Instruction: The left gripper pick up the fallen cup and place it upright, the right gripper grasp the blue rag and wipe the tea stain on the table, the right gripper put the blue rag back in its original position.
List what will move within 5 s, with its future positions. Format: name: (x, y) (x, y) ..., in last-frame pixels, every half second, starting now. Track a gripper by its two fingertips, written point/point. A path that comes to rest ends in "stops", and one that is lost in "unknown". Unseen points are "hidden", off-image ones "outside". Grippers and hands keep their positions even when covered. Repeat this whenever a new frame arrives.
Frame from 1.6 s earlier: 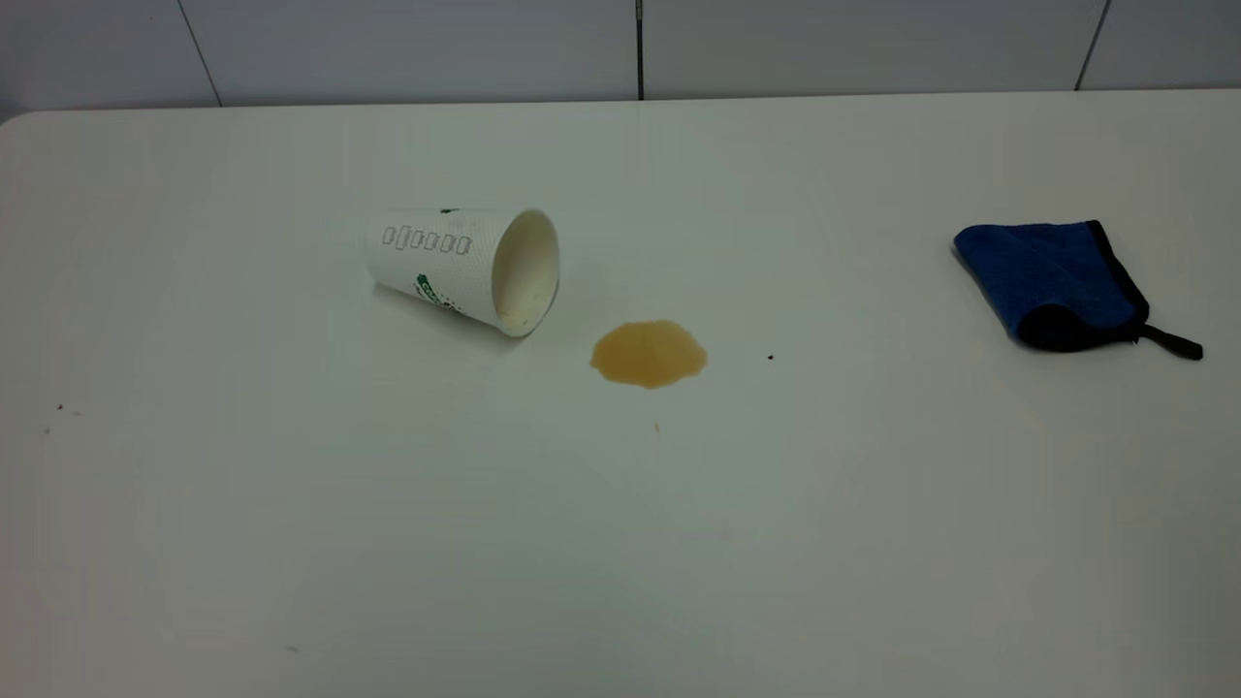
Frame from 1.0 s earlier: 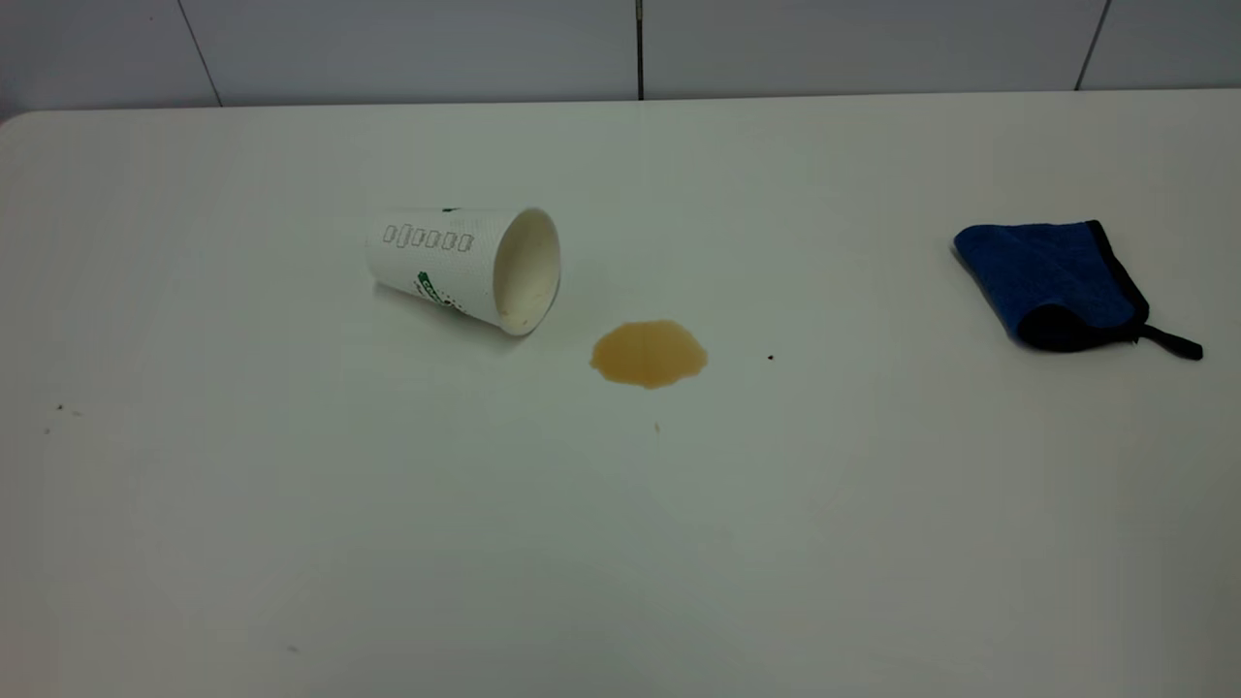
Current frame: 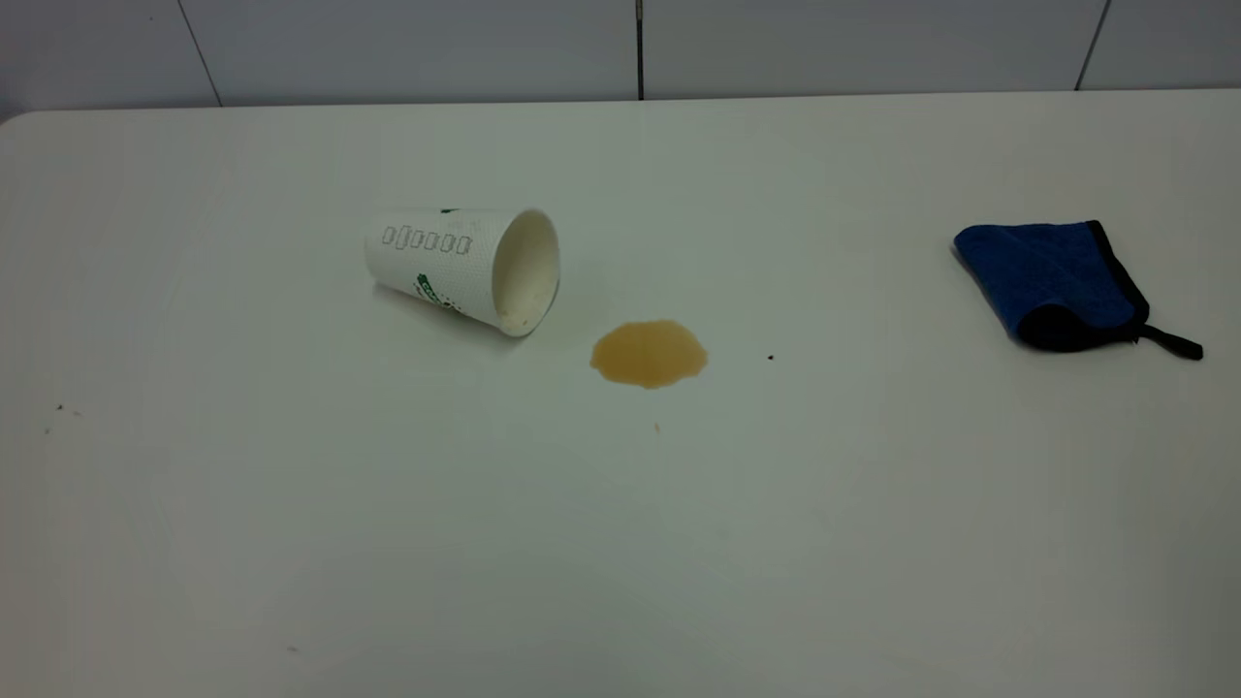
white paper cup: (465, 269) (465, 269) (465, 269) (465, 269) (465, 269) (465, 269) (465, 269) (461, 269) (440, 252) (428, 188) (446, 137)
robot's left gripper: outside outside outside outside outside (276, 88)/(382, 154) (453, 154)/(530, 221) (464, 176)/(521, 246) (428, 188)/(456, 223) (408, 94)/(409, 95) (411, 74)/(412, 75)

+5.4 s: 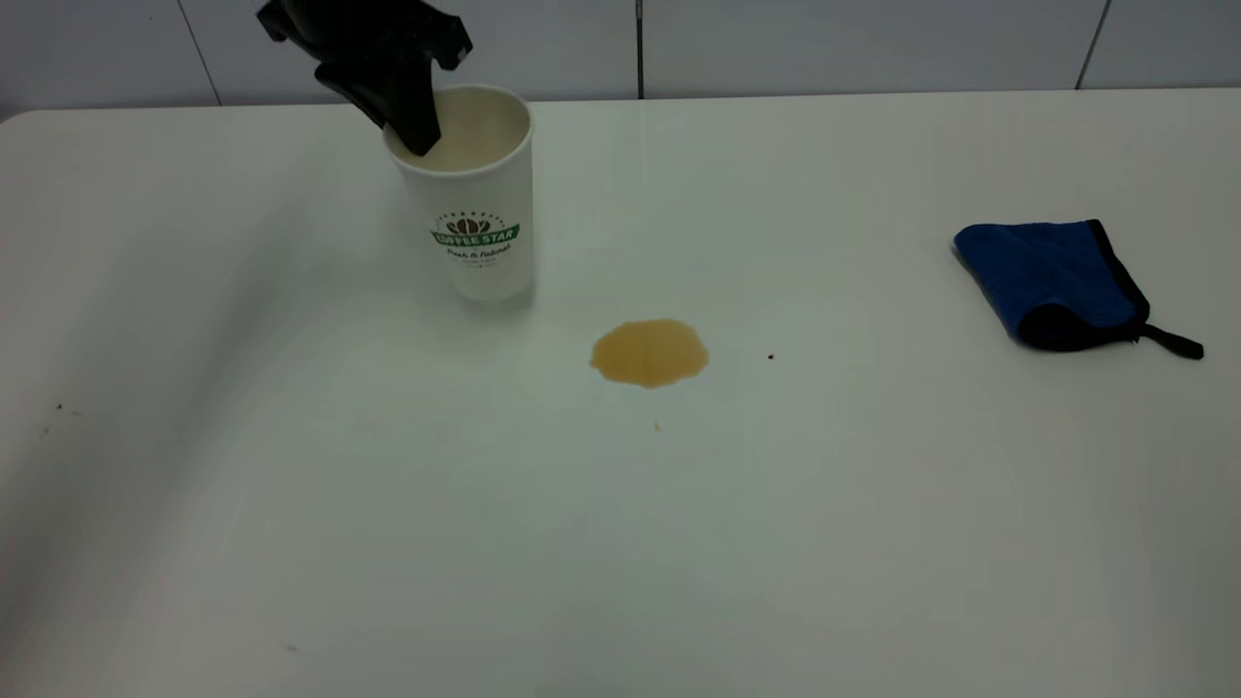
white paper cup: (467, 192) (480, 226) stops
robot's left gripper: (424, 145)/(425, 145) (438, 183)/(444, 184) (391, 138)/(460, 156) outside outside outside outside outside outside outside outside

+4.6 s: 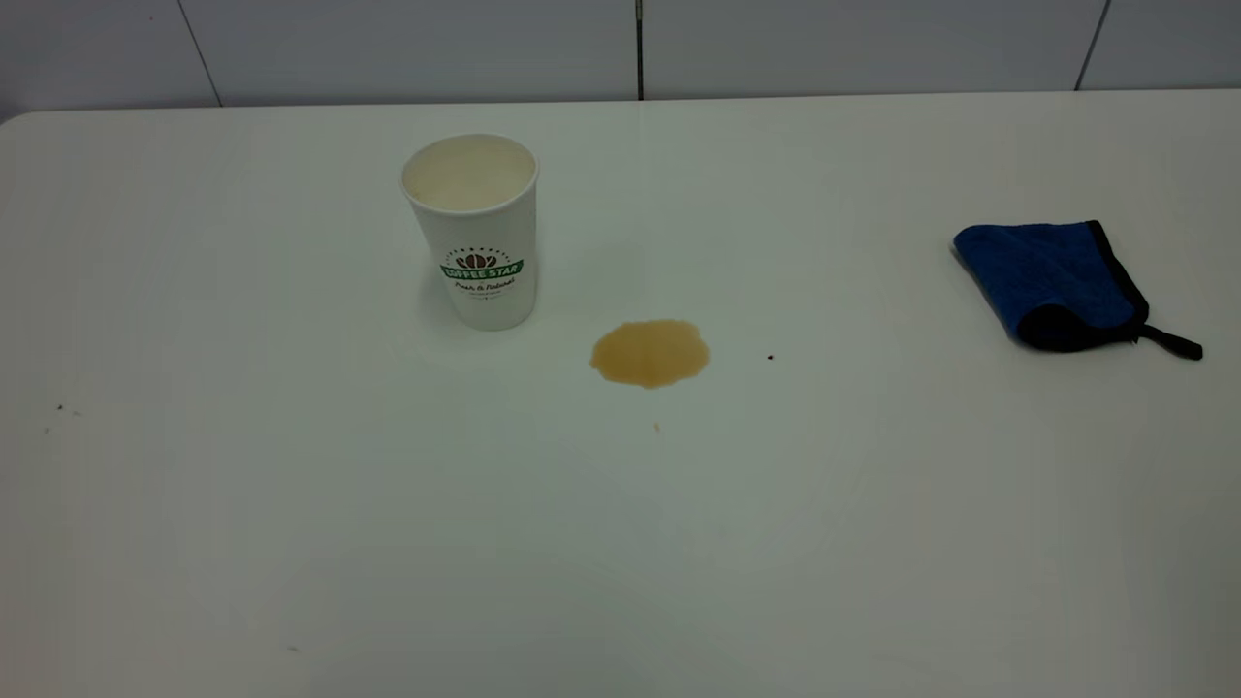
blue rag with black trim: (1059, 285) (1059, 285) (1059, 285) (1059, 285) (1059, 285) (1059, 285) (1044, 288) (930, 304) (713, 363) (594, 389) (713, 331)
robot's right gripper: outside outside outside outside (1018, 223)/(1117, 222) (996, 263)/(1083, 253) (1011, 291)/(1055, 287) (920, 299)/(927, 300) (690, 353)/(698, 352) (553, 393)/(562, 392) (685, 325)/(693, 324)

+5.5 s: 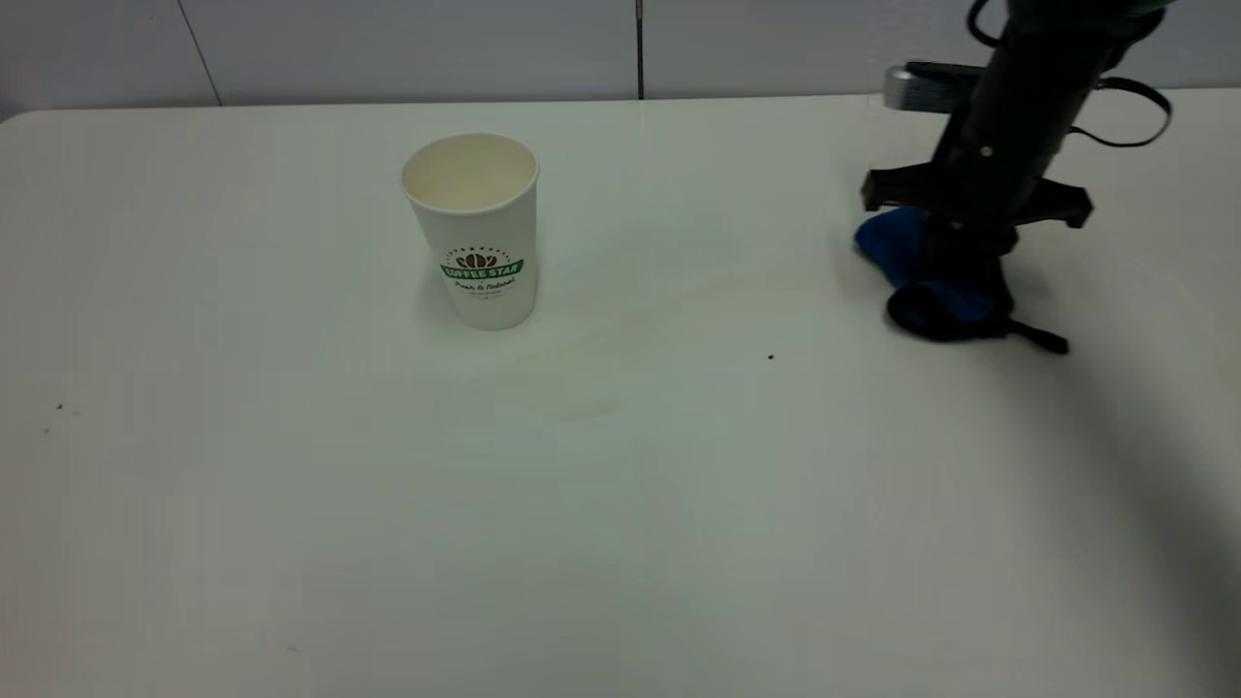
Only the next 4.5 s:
blue rag with black trim: (942, 277) (1035, 273) stops
robot's right gripper: (928, 283)/(936, 283) (1021, 271)/(1040, 273) (1055, 69)/(1159, 67) outside outside outside outside outside outside outside

